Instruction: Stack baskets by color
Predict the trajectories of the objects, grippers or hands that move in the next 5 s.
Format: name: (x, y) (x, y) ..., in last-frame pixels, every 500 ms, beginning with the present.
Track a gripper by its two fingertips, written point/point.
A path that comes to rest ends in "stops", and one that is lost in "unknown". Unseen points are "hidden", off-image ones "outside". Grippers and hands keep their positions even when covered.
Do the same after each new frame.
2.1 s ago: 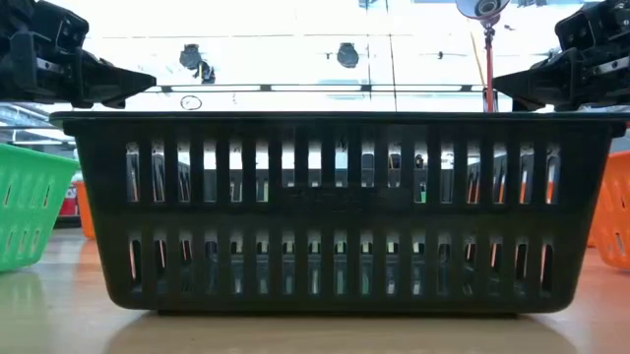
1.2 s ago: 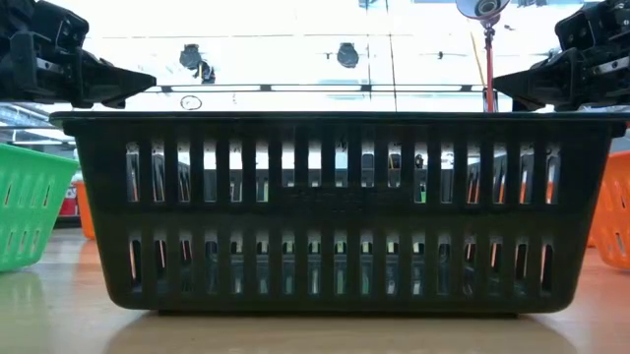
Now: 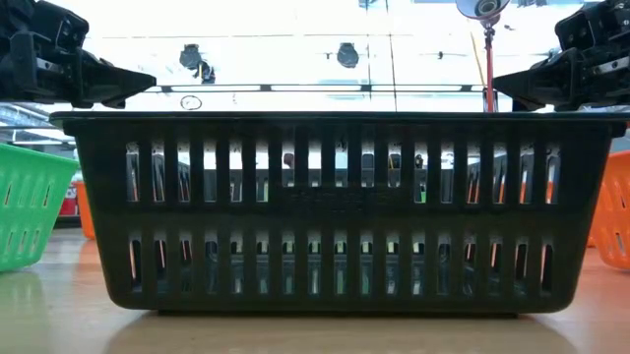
robot's left gripper: (155, 82)/(152, 81) (155, 82)/(152, 81) (155, 82)/(152, 81) (155, 82)/(152, 81) (155, 68)/(152, 66) (144, 8)/(141, 5) outside outside outside outside outside
robot's right gripper: (498, 94)/(497, 95) (497, 89)/(497, 89) (495, 38)/(495, 38) outside outside outside outside outside (430, 27)/(430, 28) (422, 101)/(422, 101) (431, 136)/(428, 136)

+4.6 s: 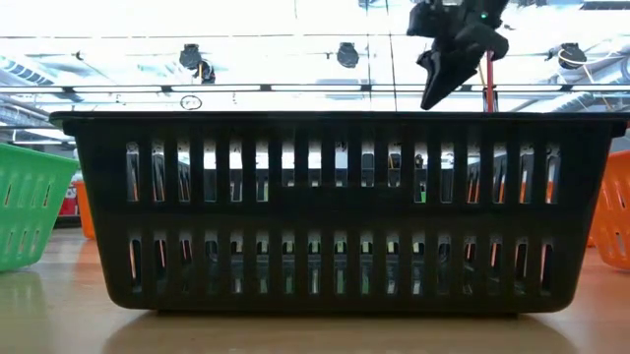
green plastic basket: hidden hidden hidden hidden hidden (396, 152) (368, 109) (358, 112) (361, 115) (352, 103) (303, 63)
robot's left gripper: outside outside outside outside outside outside outside (364, 63)/(370, 66) (346, 102)/(347, 105) (341, 104)/(341, 104) (282, 42)/(282, 42)
robot's right gripper: (423, 106)/(422, 106) (436, 145)/(432, 145) (451, 176)/(441, 176) (454, 205)/(443, 202) (448, 196)/(446, 195) (413, 118)/(412, 118) (392, 107)/(392, 107) (377, 106)/(377, 106) (376, 105)/(375, 105) (373, 98)/(372, 97) (405, 8)/(399, 11)

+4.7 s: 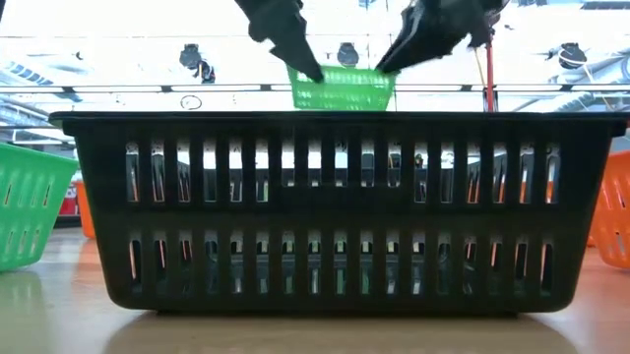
green plastic basket: (342, 90) (270, 38) (206, 7) (141, 0) (79, 20) (87, 18) (96, 12) (67, 54) (31, 81) (17, 107) (12, 133)
robot's left gripper: (321, 80)/(321, 80) outside outside outside outside outside outside outside outside outside outside
robot's right gripper: (382, 64)/(378, 62) outside (423, 0)/(416, 7) (421, 1)/(415, 8) (421, 2)/(415, 8) outside outside outside outside stops

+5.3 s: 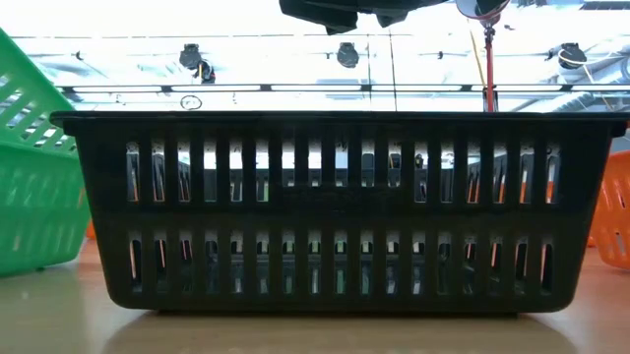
green plastic basket: (18, 148) (18, 148) (18, 148) (19, 143) (26, 125) (36, 176) (37, 189) stops
robot's left gripper: outside outside outside outside outside outside (24, 28)/outside (200, 27)/(190, 18) (231, 90)/(228, 88) (212, 148)/(210, 148) (258, 174)/(252, 176)
robot's right gripper: outside/(282, 1) outside/(282, 1) outside/(282, 1) outside/(283, 2) outside/(283, 2) outside/(283, 2) outside/(284, 6) (335, 6)/(319, 15) (369, 75)/(357, 76) (368, 86)/(358, 87) (385, 104)/(373, 102)

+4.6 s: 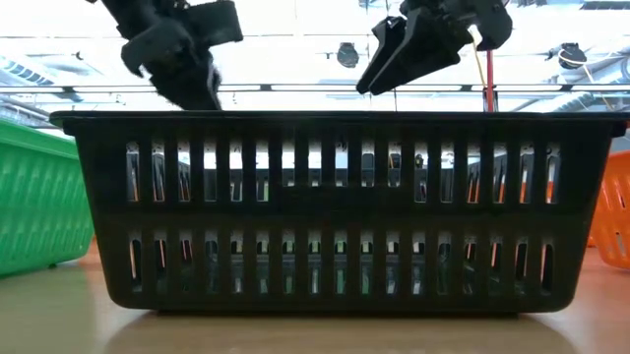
green plastic basket: (320, 216) (320, 216) (320, 216) (282, 175) (219, 106) (156, 37) (92, 46) (51, 58) (42, 81) (29, 103) (21, 111)
robot's left gripper: (233, 138)/(230, 138) (266, 180)/(258, 184) (272, 187)/(261, 196) (280, 193)/(279, 194) (257, 80)/(257, 80) outside outside outside outside outside outside
robot's right gripper: (369, 87)/(359, 87) (386, 104)/(374, 103) (390, 108)/(377, 106) (396, 98)/(383, 97) (424, 39)/(413, 46) (436, 22)/(424, 32) stops

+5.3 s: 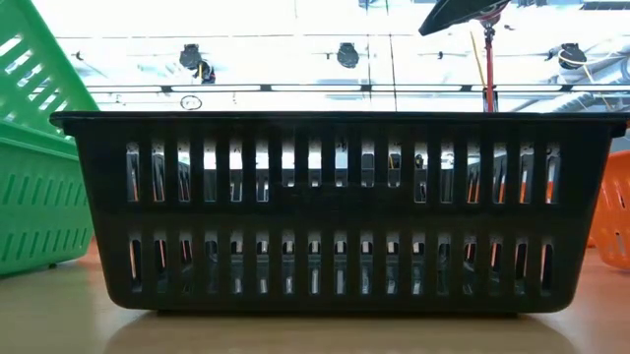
green plastic basket: (40, 206) (41, 206) (42, 206) (45, 206) (49, 207) (51, 208) stops
green plastic basket: (37, 189) (38, 188) (39, 187) (42, 186) (46, 186) (48, 187) (49, 188) (50, 190) stops
green plastic basket: (20, 112) (23, 110) (26, 107) (32, 103) (40, 102) (41, 112) (46, 106) (52, 112) (50, 153) (51, 177) (51, 177)
robot's left gripper: outside outside outside outside outside outside outside outside outside (61, 55)/(18, 34) (131, 149)/(126, 151)

